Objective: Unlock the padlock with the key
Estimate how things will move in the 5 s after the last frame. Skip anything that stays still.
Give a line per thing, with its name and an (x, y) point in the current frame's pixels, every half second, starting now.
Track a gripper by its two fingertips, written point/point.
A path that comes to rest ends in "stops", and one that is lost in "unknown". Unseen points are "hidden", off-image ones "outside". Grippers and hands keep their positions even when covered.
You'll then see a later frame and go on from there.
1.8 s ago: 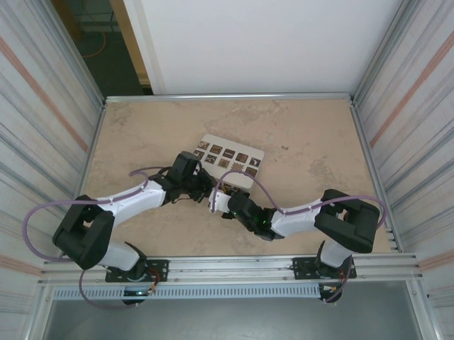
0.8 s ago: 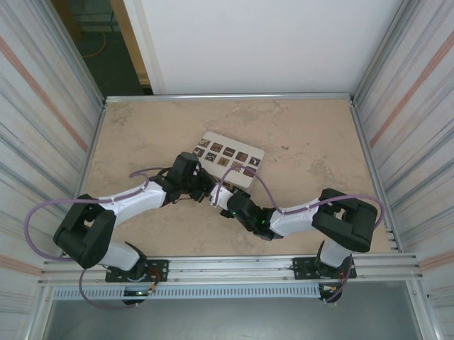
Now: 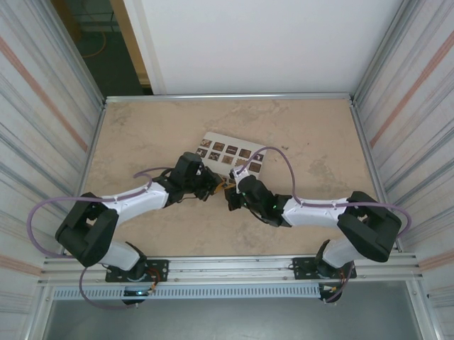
small blue padlock: (228, 183) (231, 184) (240, 182) (245, 185) (245, 186) (242, 186) (234, 186) stops
robot's left gripper: (223, 185)/(224, 183) (225, 187)/(226, 185) (221, 192)/(227, 185) (208, 177)/(216, 171) (200, 173)/(209, 168) (189, 172)/(200, 167) (177, 168)/(191, 161) (182, 169)/(196, 162) (193, 165)/(206, 159) (201, 164)/(211, 160) (198, 170)/(207, 166)
robot's right gripper: (227, 188)/(227, 188) (228, 190)/(229, 190) (242, 187)/(242, 187) (249, 192)/(249, 192) (247, 192)/(248, 192) (249, 194)/(253, 197) (252, 189)/(265, 196) (250, 186)/(265, 195) (248, 187)/(263, 195) (249, 185)/(264, 192) (244, 175)/(260, 180)

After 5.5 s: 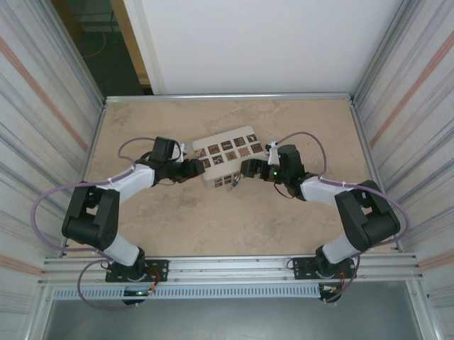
robot's left gripper: (196, 175)/(205, 171) (190, 178)/(200, 174) (182, 170)/(193, 166) (192, 165)/(201, 162) (204, 164)/(212, 161) (208, 167)/(215, 164) stops
robot's right gripper: (241, 166)/(257, 168) (245, 166)/(262, 169) (257, 171)/(274, 173) (258, 173)/(273, 175) (252, 175)/(266, 176) (242, 178)/(255, 178) (237, 177)/(246, 176) (235, 175)/(241, 175) (234, 177)/(240, 176) (231, 177)/(237, 176) (232, 177)/(236, 177)

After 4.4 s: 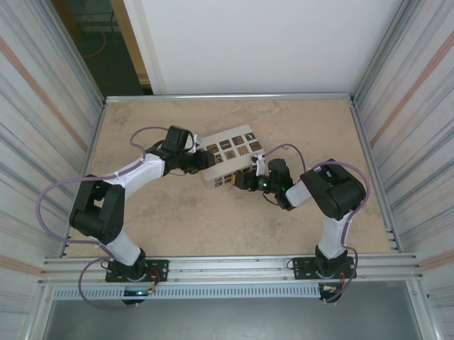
small blue padlock: (233, 181) (234, 182) (236, 182) (237, 181) (237, 181) (237, 179) (236, 177) (237, 176) (237, 175) stops
small silver key: (231, 188) (232, 188) (233, 189) (235, 189) (235, 188) (234, 186) (234, 184) (233, 182) stops
robot's right gripper: (232, 177)/(237, 176) (232, 177)/(236, 177) (235, 177)/(236, 177) (236, 177)/(237, 177) (237, 176)/(237, 176) (237, 173)/(238, 173) (238, 171)/(238, 171) (239, 170)/(239, 170) (239, 169)/(240, 170) stops

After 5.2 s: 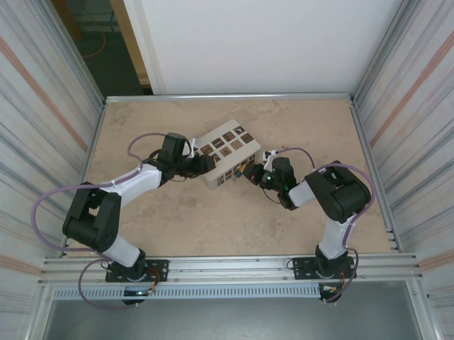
small blue padlock: (239, 173) (239, 173) (240, 171) (244, 167) (248, 162) (253, 159) (259, 161) (261, 166) (259, 181) (258, 199) (254, 210)
small silver key: (235, 179) (236, 178) (236, 178) (240, 173) (244, 167) (249, 165) (255, 167) (258, 172) (258, 187) (258, 206) (254, 218)
robot's left gripper: (210, 169)/(216, 166) (211, 169)/(217, 167) (211, 170)/(217, 167) (211, 170)/(217, 167) (211, 170)/(217, 167) (211, 171)/(217, 168) (206, 171)/(214, 168) (192, 163)/(202, 162) (171, 168)/(186, 168) (164, 171)/(181, 171) (161, 173)/(179, 173)
robot's right gripper: (242, 167)/(242, 168) (242, 167)/(242, 167) (243, 166)/(243, 167) (247, 155)/(247, 155) (249, 155)/(249, 155) (256, 154)/(257, 154) (264, 155)/(264, 156) (264, 160)/(264, 160) (259, 173)/(260, 173) (259, 191)/(259, 191) (252, 205)/(252, 205)

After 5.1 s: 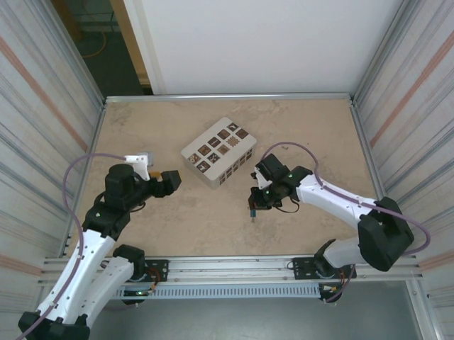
robot's left gripper: (161, 173)/(180, 173) (161, 173)/(180, 173) (161, 174)/(180, 173) (161, 174)/(180, 173) (161, 174)/(180, 173) (161, 174)/(180, 173) (156, 175)/(178, 173) (147, 172)/(170, 169) (135, 166)/(160, 162) (121, 161)/(148, 154) (120, 166)/(146, 159)
robot's right gripper: (251, 206)/(251, 206) (246, 208)/(246, 208) (244, 210)/(244, 210) (244, 210)/(245, 210) (243, 208)/(248, 208) (242, 200)/(253, 199) (249, 186)/(267, 185) (270, 169)/(291, 171) (290, 162)/(313, 164) (301, 164)/(325, 166) (301, 166)/(324, 168)

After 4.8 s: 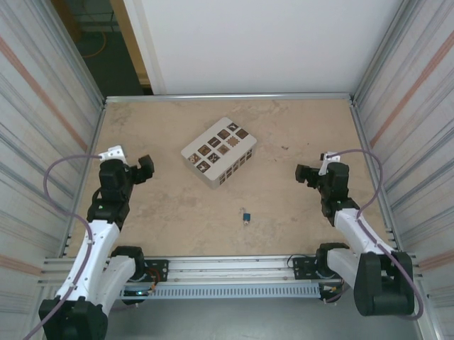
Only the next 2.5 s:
robot's left gripper: (119, 165)/(145, 158) (120, 164)/(146, 158) (122, 166)/(147, 161) (132, 161)/(157, 160) (138, 163)/(162, 164) (137, 157)/(161, 157)
robot's right gripper: (302, 166)/(326, 168) (299, 163)/(323, 164) (299, 161)/(322, 161) (303, 156)/(326, 157) stops

